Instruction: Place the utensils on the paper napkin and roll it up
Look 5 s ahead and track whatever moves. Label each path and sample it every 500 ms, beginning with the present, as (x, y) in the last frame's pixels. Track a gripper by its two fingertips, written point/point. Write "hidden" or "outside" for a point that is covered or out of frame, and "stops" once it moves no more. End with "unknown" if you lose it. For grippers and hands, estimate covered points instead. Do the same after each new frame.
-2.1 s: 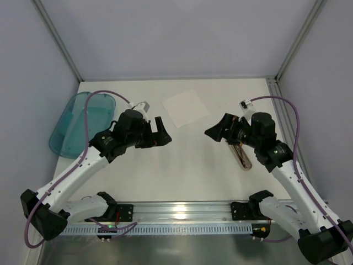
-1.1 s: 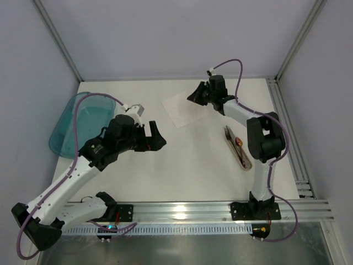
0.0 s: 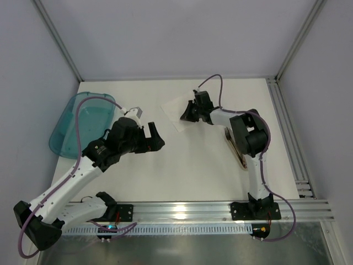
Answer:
white paper napkin: (184, 112) (182, 140) (181, 154) (180, 158) (179, 157) (177, 156) (173, 158) stops
copper spoon: (241, 151) (241, 151) hidden (241, 151) (241, 151) (241, 151) (241, 151) (241, 150) (239, 148) (208, 138) (172, 142)
robot's left gripper: (146, 144)/(164, 142) (146, 146)/(164, 144) (158, 155)/(163, 154) (160, 162)/(161, 162) (162, 157)/(163, 157) (155, 162)/(157, 161) (150, 153)/(167, 149) (148, 153)/(166, 150) (144, 152)/(162, 148) (134, 144)/(153, 138) (129, 143)/(146, 137)
robot's right gripper: (181, 119)/(181, 119) (182, 147)/(182, 147) (180, 165)/(180, 165) (227, 125)/(228, 125) (246, 140)/(247, 140) (244, 149)/(246, 150) (242, 150)/(244, 150) (242, 150)/(242, 150) (243, 148)/(243, 148) (210, 135)/(210, 135) (173, 141)/(173, 141)

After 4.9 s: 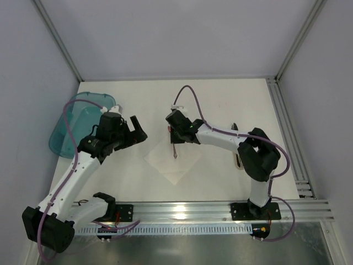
dark fork: (236, 145) (236, 145) (236, 145) (236, 145) (236, 145) (236, 145) (236, 145) (236, 145) (233, 145) (212, 144) (192, 142)
robot's left gripper: (129, 142)/(146, 136) (128, 144)/(146, 138) (128, 144)/(146, 138) (128, 144)/(146, 138) (130, 143)/(148, 137) (135, 142)/(151, 136) stops
robot's right gripper: (174, 140)/(174, 140) (172, 142)/(172, 142) (173, 146)/(174, 146) (173, 146)/(175, 146) (187, 132)/(189, 132) (236, 136)/(238, 137) (238, 142)/(239, 142) (235, 147)/(236, 147) (236, 146)/(236, 146) (234, 140)/(235, 140) (191, 140)/(191, 140)

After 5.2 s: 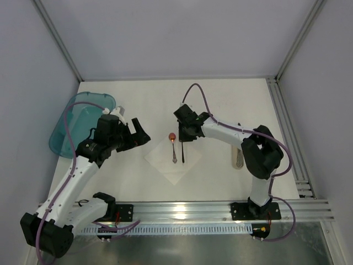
dark fork: (183, 142) (180, 144) stops
robot's right gripper: (182, 141)/(182, 141) (177, 144)/(177, 144) (176, 146)/(177, 146) (176, 146)/(177, 146) (176, 146)/(177, 146) (179, 146)/(180, 146) (200, 132)/(202, 132) (238, 141)/(240, 142) (239, 146)/(242, 147) (240, 146)/(241, 146) (242, 143)/(243, 143)

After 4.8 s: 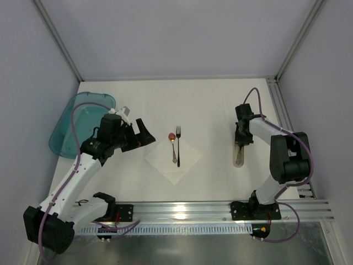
silver knife: (241, 142) (240, 139) (238, 139) (237, 141) (237, 142) (237, 143) (237, 143) (237, 137) (210, 138) (176, 141) (167, 144)
robot's left gripper: (139, 144)/(155, 139) (138, 145)/(154, 139) (138, 145)/(154, 139) (138, 145)/(154, 139) (138, 145)/(154, 140) (138, 146)/(154, 141) (138, 146)/(154, 141) (139, 147)/(155, 141) (134, 145)/(151, 138) (129, 146)/(145, 137) (129, 147)/(145, 139)
robot's right gripper: (241, 145)/(242, 145) (239, 140)/(241, 140) (236, 142)/(238, 142) (236, 143)/(238, 143) (236, 146)/(240, 147) (236, 149)/(239, 150) (237, 149)/(238, 149) (236, 143)/(237, 143) (207, 137)/(207, 137) (171, 145)/(172, 145) (168, 148)/(169, 148)

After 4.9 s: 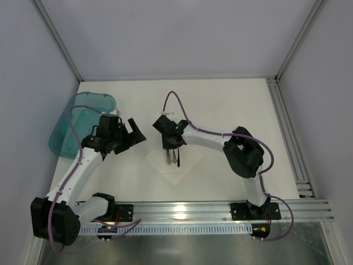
robot's left gripper: (129, 147)/(145, 138) (129, 147)/(145, 138) (129, 147)/(145, 139) (131, 148)/(146, 140) (148, 152)/(148, 152) (147, 154)/(147, 154) (148, 154)/(148, 154) (148, 156)/(148, 156) (147, 159)/(153, 157) (141, 158)/(156, 152) (139, 159)/(154, 153)
robot's right gripper: (168, 148)/(168, 148) (170, 151)/(171, 151) (170, 151)/(172, 151) (172, 145)/(173, 145) (185, 140)/(185, 140) (182, 142)/(182, 142) (181, 143)/(181, 143) (178, 144)/(178, 144) (179, 149)/(185, 149) (174, 167)/(186, 172) (172, 170)/(183, 179)

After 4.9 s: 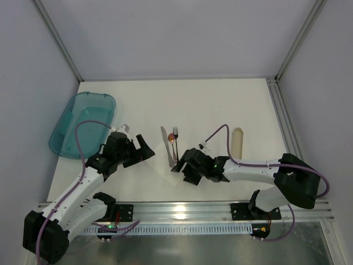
robot's left gripper: (138, 160)/(154, 153) (148, 161)/(148, 161) (149, 169)/(150, 169) (154, 172)/(154, 172) (166, 172)/(166, 172) (171, 166)/(171, 166) (170, 165)/(170, 165) stops
robot's right gripper: (173, 170)/(184, 179) (172, 172)/(182, 182) (169, 167)/(178, 177) (167, 161)/(176, 171) (165, 158)/(174, 167) (169, 151)/(179, 154) (174, 166)/(178, 163) (175, 168)/(178, 165) (174, 163)/(175, 161) (174, 162)/(176, 161) (173, 171)/(174, 171)

